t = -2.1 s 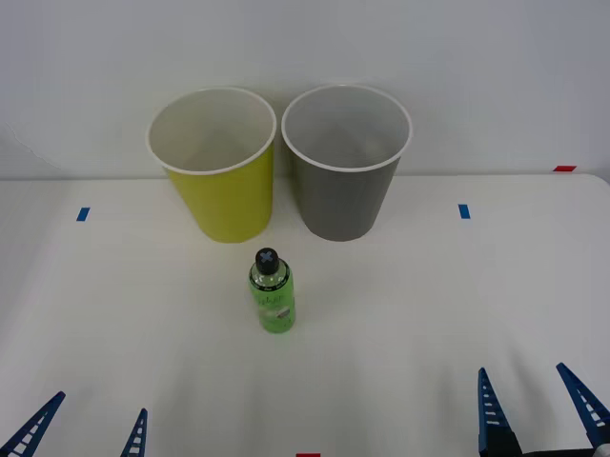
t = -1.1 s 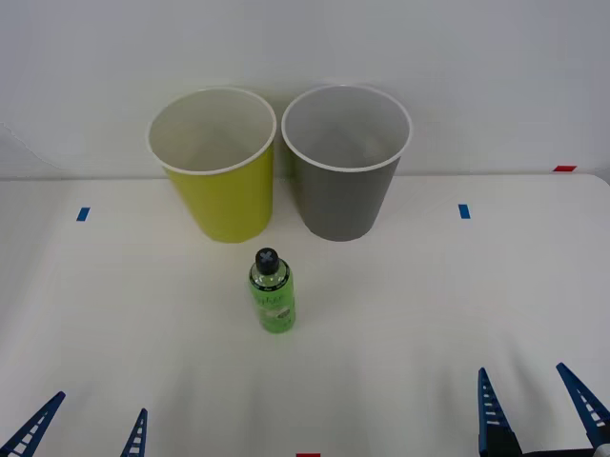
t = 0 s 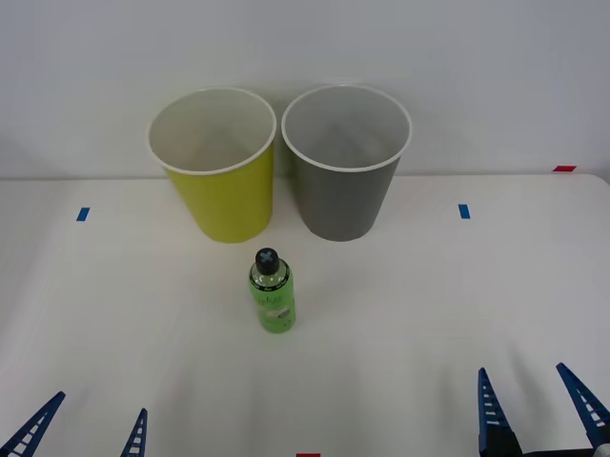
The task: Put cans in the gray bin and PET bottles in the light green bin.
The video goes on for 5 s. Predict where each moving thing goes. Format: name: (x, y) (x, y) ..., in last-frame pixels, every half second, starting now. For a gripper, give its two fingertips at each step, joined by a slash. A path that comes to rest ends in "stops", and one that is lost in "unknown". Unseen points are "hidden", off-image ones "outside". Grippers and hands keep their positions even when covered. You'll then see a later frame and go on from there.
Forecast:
robot's left gripper: (140, 413)/(64, 397) (140, 413)/(64, 397) (140, 413)/(64, 397) (140, 413)/(64, 397) (161, 401)/(94, 370) (195, 382)/(140, 342) (229, 356)/(178, 317) (256, 339)/(207, 299) (277, 326)/(229, 285) (292, 312)/(244, 271) (303, 300)/(255, 262)

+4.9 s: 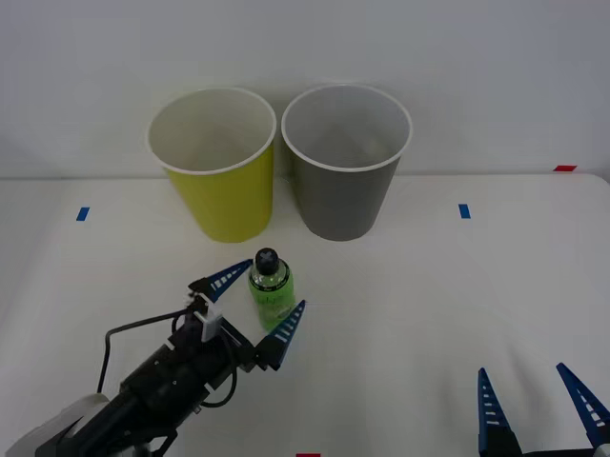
green PET bottle with black cap: (273, 292) (273, 292) (274, 293) (269, 297) (229, 281) (177, 261) (130, 244) (94, 184) (90, 110) (126, 52) (154, 44)
robot's left gripper: (302, 302)/(254, 264) (311, 291)/(263, 253) (302, 283)/(279, 265) (292, 283)/(282, 275) (254, 265)/(242, 257) (184, 238)/(170, 230) (154, 226)/(140, 219) (112, 170)/(97, 163) (115, 74)/(98, 66) (156, 34)/(141, 27) (199, 17)/(186, 12)

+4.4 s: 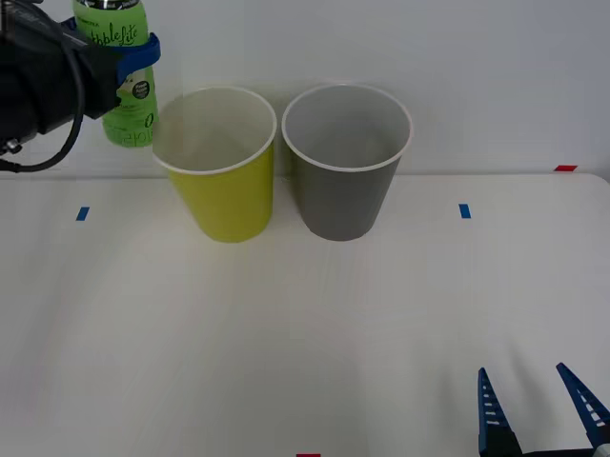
green PET bottle with black cap: (120, 53) (149, 46) (177, 38) (201, 43) (211, 161) (223, 173) (229, 176) stops
robot's left gripper: (145, 38)/(129, 31) (193, 19)/(179, 13) (217, 15)/(204, 10) (230, 17)/(197, 5) (223, 27)/outside (198, 106)/(129, 73) (197, 190)/(129, 164) (191, 218)/(121, 189) (182, 243)/(112, 214) (177, 257)/(106, 232) (160, 315)/(89, 299)

